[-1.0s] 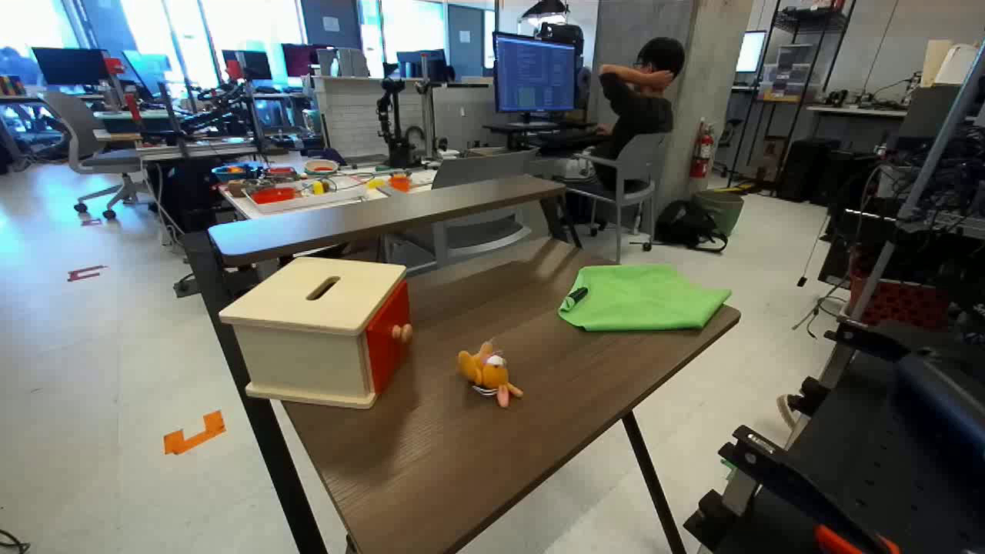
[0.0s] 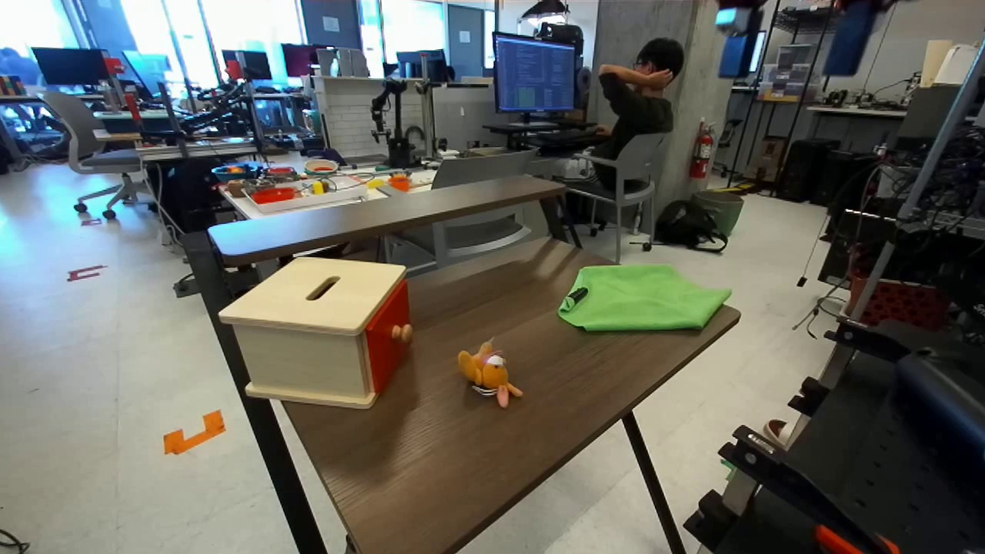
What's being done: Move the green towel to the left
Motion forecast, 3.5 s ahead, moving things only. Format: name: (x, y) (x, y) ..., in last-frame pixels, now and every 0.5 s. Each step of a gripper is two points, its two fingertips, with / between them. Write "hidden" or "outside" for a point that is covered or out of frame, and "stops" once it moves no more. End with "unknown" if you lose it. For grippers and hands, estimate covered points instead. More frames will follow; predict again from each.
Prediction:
green towel: (639, 299) (639, 299) (639, 299) (639, 299) (639, 299) (633, 299) (617, 301) (562, 305)
gripper: (839, 71)/(741, 74) (718, 161)/(645, 154) (712, 154)/(639, 146) (686, 216)/(624, 211) (667, 287)/(612, 284) (682, 301)/(628, 297) (662, 313)/(609, 307) (601, 325)/(549, 316)

